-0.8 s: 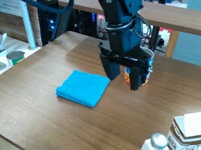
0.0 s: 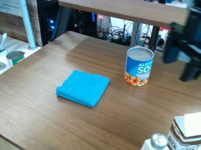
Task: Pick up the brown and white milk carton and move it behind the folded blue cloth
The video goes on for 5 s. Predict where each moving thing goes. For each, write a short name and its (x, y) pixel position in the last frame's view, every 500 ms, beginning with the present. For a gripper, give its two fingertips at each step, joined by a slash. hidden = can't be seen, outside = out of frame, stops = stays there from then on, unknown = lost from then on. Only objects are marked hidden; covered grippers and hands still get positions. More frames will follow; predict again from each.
brown and white milk carton: (187, 139) (187, 139) (187, 139) (187, 139) (187, 139) (186, 140) (179, 122) (165, 92) (133, 71) (98, 53) (75, 42)
black robot gripper: (166, 62)/(185, 80) outside outside (193, 118)/(200, 140) (190, 119)/(199, 140) (187, 121)/(196, 140) (179, 104)/(190, 123) (162, 74)/(175, 92) (129, 54)/(142, 69) (93, 37)/(106, 49) (69, 28)/(81, 38)

